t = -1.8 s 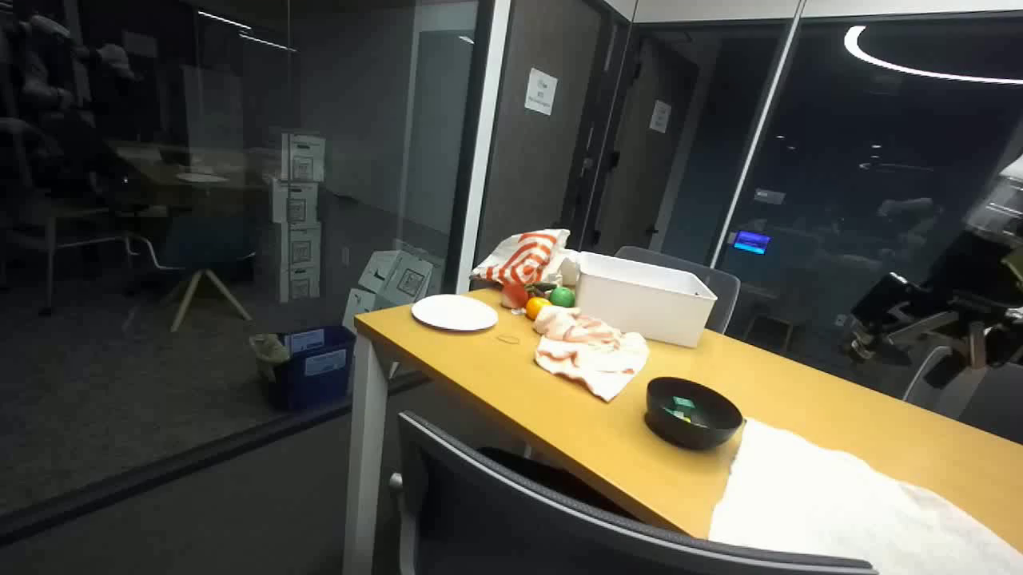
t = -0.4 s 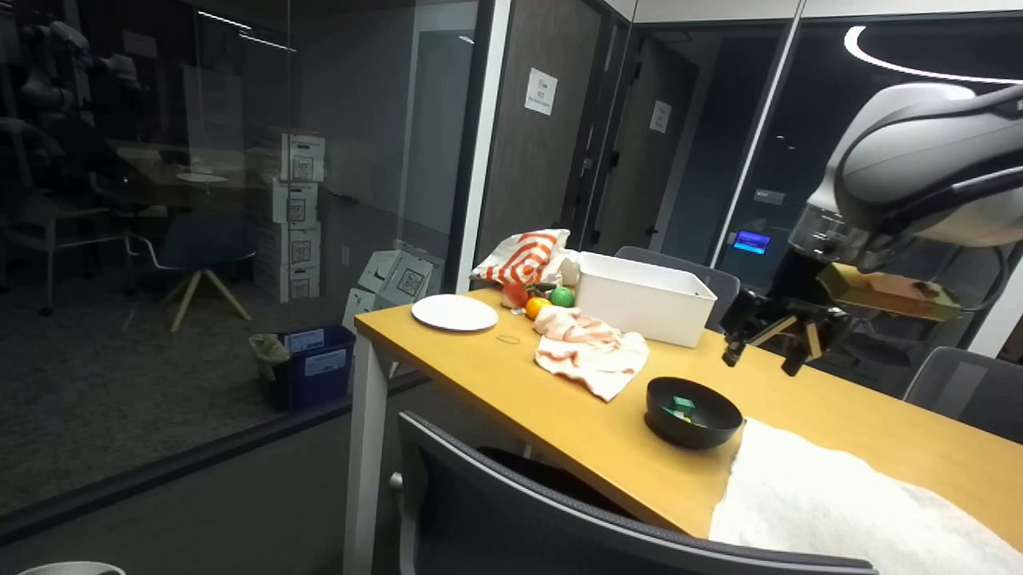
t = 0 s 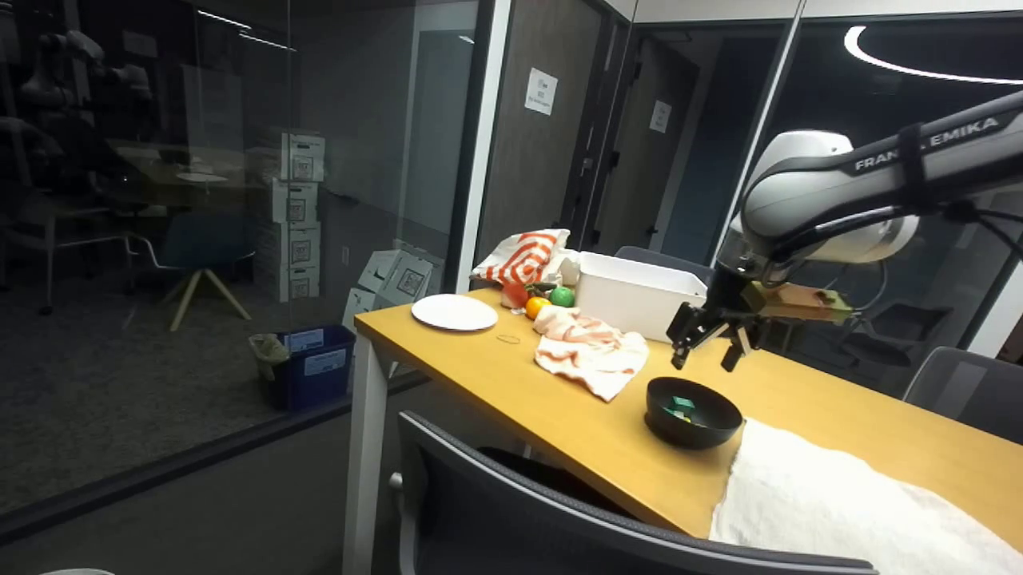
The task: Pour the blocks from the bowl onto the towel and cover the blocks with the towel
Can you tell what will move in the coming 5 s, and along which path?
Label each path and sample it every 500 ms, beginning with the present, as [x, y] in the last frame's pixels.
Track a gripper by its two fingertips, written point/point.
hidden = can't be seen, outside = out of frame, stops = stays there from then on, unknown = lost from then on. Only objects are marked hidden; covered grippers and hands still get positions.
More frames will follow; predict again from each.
black bowl: [694, 412] [694, 412] [694, 412] [694, 412] [686, 409] [679, 403] [684, 378] [709, 349] [752, 345] [772, 353] [795, 374]
gripper: [726, 367]/[680, 366] [686, 379]/[648, 384] [686, 389]/[652, 392] [665, 409]/[630, 410] [651, 423]/[633, 426] [647, 410]/[642, 411] [642, 370]/[639, 370] [672, 333]/[669, 332] [719, 333]/[715, 331] [738, 327]/[734, 324] [781, 349]/[777, 345]

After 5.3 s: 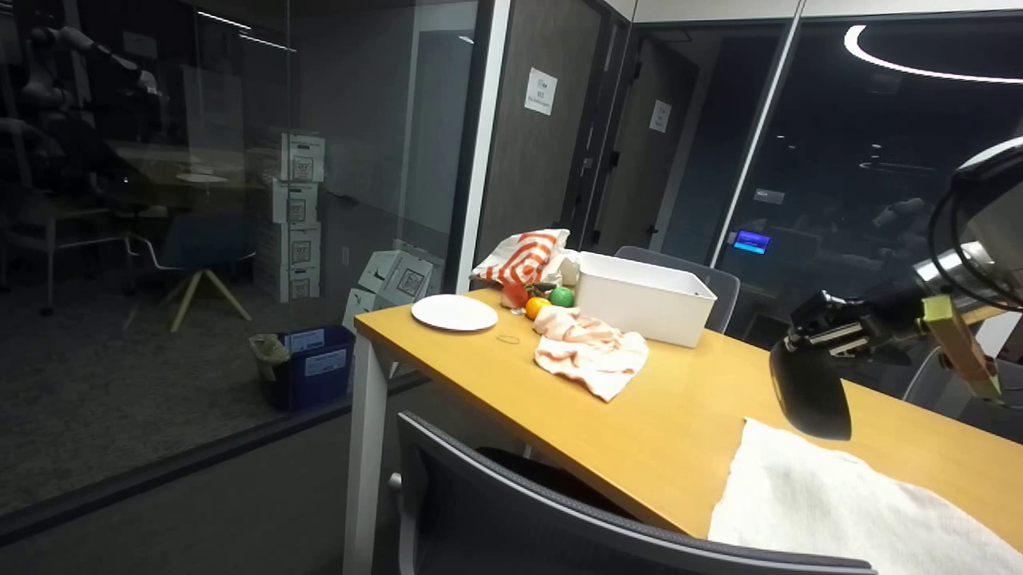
black bowl: [810, 390] [800, 386] [818, 407] [812, 407] [810, 396] [808, 384] [807, 372] [765, 367] [702, 374] [705, 392] [697, 395]
yellow block: hidden hidden hidden hidden [778, 475] [771, 470] [764, 464] stops
orange round block: hidden hidden hidden hidden [805, 475] [813, 489] [822, 503] [826, 511] stops
gripper: [783, 357]/[780, 354] [781, 351]/[779, 347] [805, 376]/[804, 372] [800, 375]/[801, 371] [808, 358]/[809, 353] [821, 341]/[823, 336] [821, 331]/[824, 326] [780, 341]/[782, 336] [672, 346]/[671, 343] [682, 385]/[680, 384] [666, 394]/[663, 394]

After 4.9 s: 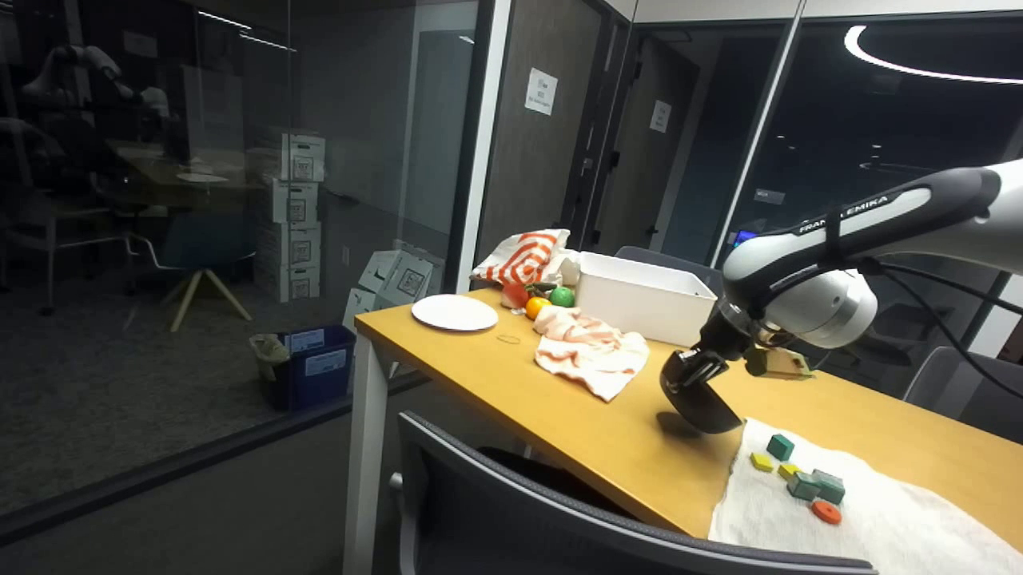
black bowl: [700, 395] [679, 402] stops
gripper: [671, 394]/[668, 394] [677, 399]/[658, 398] [713, 362]/[677, 356] [740, 364]/[701, 355] [770, 349]/[729, 346] [805, 363]/[762, 361] [819, 384]/[775, 382] [803, 406]/[761, 401] [815, 432]/[772, 427] [794, 436]/[754, 428] [794, 439]/[756, 434]

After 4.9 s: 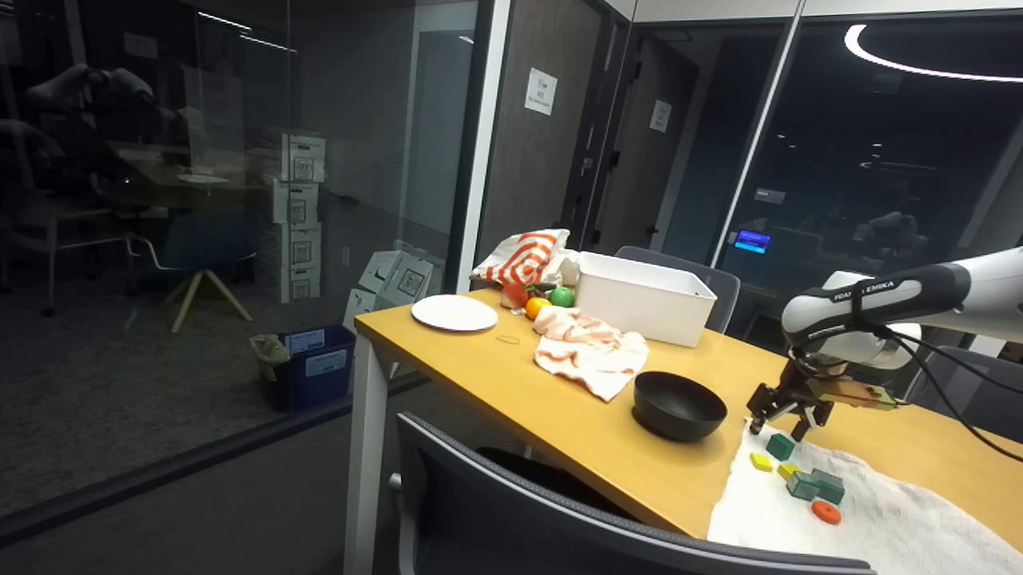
green cube block: [780, 447] [780, 447] [778, 443] [763, 433] [742, 418] [731, 410] stops
yellow block: [761, 462] [761, 461] [762, 456] [762, 449] [775, 443] [803, 450] [831, 467] [835, 478] [836, 504] [838, 525] [838, 525]
yellow block: [788, 471] [788, 471] [787, 467] [787, 459] [800, 452] [809, 447] [811, 447] [809, 452] stops
dark green block: [802, 486] [802, 485] [801, 482] [799, 473] [803, 464] [810, 466] [818, 474] [820, 480] [819, 489] stops
dark green block: [826, 486] [827, 486] [826, 483] [823, 475] [830, 469] [841, 473] [853, 483] [857, 489] hidden hidden hidden
orange round block: [826, 511] [826, 511] [823, 508] [819, 497] [820, 487] [823, 485] [826, 490] [826, 492] hidden hidden hidden
gripper: [795, 439]/[756, 434] [787, 438]/[762, 435] [776, 434]/[773, 434] [783, 404]/[780, 404] [832, 394]/[829, 394] [875, 406]/[872, 406] [925, 432]/[920, 433] [948, 507]/[943, 506] [940, 523]/[925, 519] [914, 481]/[859, 465] [865, 433]/[802, 415]

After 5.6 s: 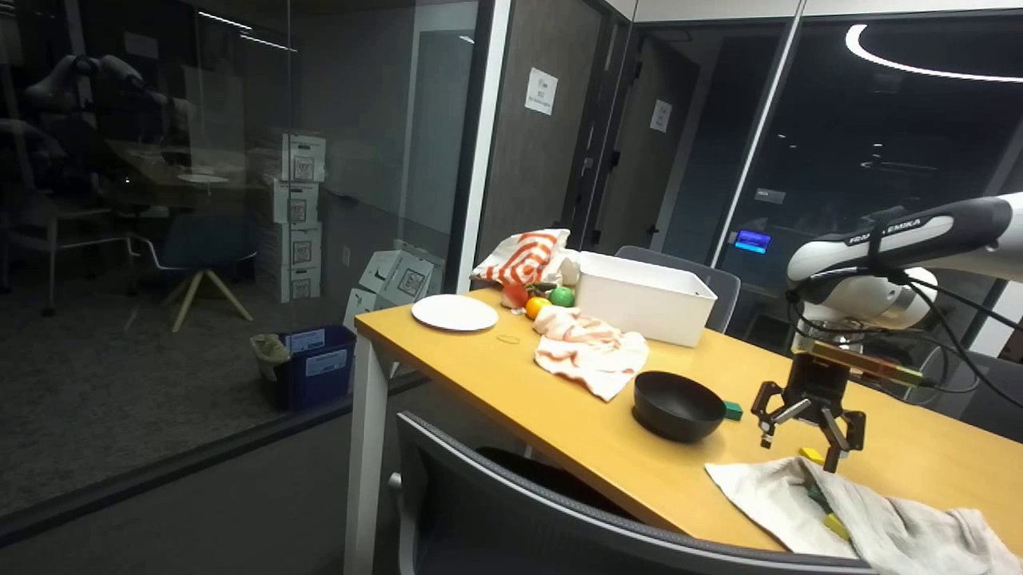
white towel: [866, 522] [866, 522] [866, 519] [865, 516] [867, 514] [886, 528] stops
yellow block: [838, 525] [838, 525] [825, 508] [812, 489] [801, 473] hidden hidden hidden hidden hidden hidden
dark green block: [818, 497] [818, 497] [815, 482] [811, 466] [807, 452] hidden hidden hidden hidden hidden hidden
gripper: [829, 473]/[770, 452] [786, 501]/[731, 476] [763, 502]/[734, 488] [765, 467]/[759, 464] [817, 440]/[811, 437] [917, 485]/[907, 480] [997, 560]/[974, 550] [1004, 537]/[930, 509] [984, 511]/[895, 480] [918, 540]/[843, 513] [843, 537]/[784, 517]

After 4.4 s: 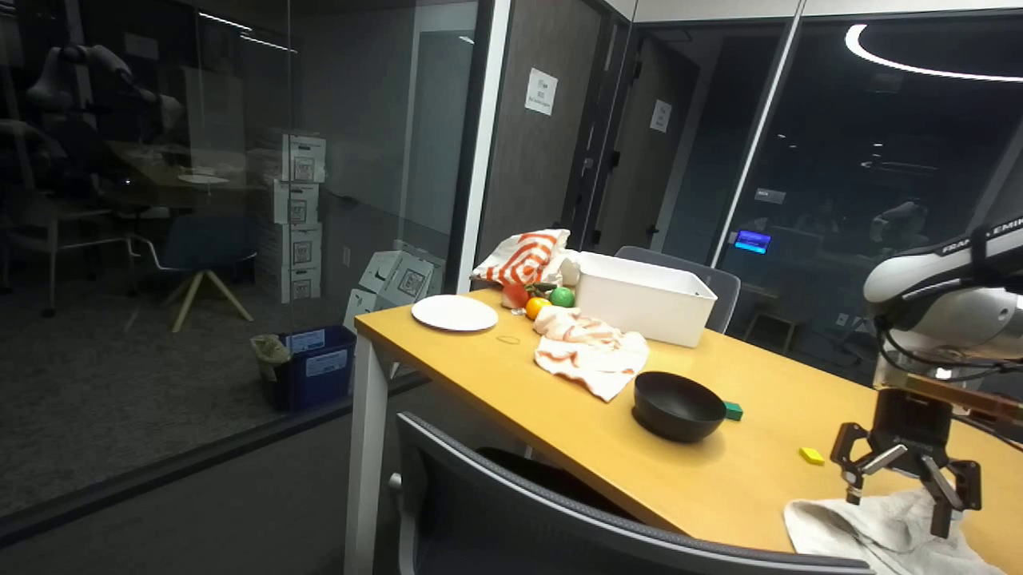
white towel: [890, 533] [890, 533] [889, 533] [877, 531] [866, 515] [878, 502] [913, 497] [929, 515] [920, 514] [908, 512] [902, 517]
gripper: [938, 537]/[858, 509] [848, 532]/[788, 512] [832, 534]/[781, 517] [807, 514]/[791, 508] [808, 452]/[805, 452] [868, 423]/[866, 422] [987, 448]/[982, 447] [1007, 530]/[1003, 529] [964, 560]/[948, 555] [1005, 556]/[932, 532] outside/[936, 444]

